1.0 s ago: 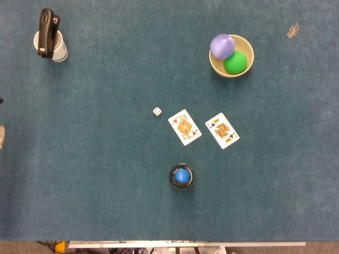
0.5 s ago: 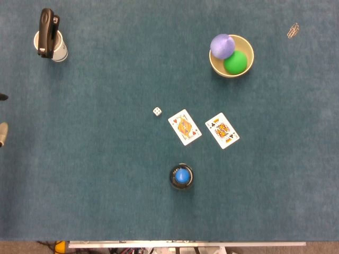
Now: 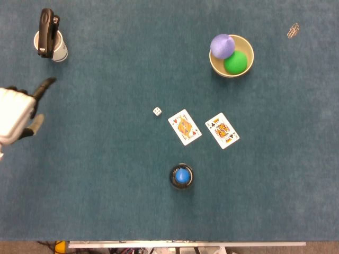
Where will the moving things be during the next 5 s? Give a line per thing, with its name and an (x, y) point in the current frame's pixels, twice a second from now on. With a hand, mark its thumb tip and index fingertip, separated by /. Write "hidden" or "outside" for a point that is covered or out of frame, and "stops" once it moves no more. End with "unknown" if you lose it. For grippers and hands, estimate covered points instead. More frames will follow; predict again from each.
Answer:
small white die: (157, 112) (157, 112) (157, 112) (157, 112) (157, 112) (156, 110) (151, 106) (149, 104) stops
five-fingered robot hand: (41, 116)/(55, 79) (80, 106)/(104, 84) (108, 120)/(131, 102) (124, 125)/(145, 110) (136, 128)/(158, 115) (138, 125)/(159, 114) (132, 121)/(153, 109) (129, 120)/(151, 107) (138, 120)/(158, 107) (140, 114)/(160, 102) (134, 113)/(154, 101)

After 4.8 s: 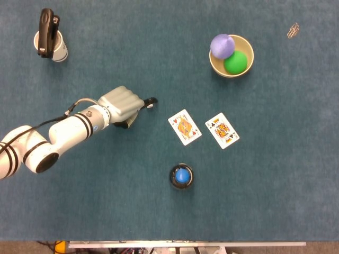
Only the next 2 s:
five-fingered robot hand: (138, 112)/(156, 100) (129, 115)/(150, 102) (122, 109)/(143, 95) (81, 91)/(101, 64) (17, 90)/(19, 74)

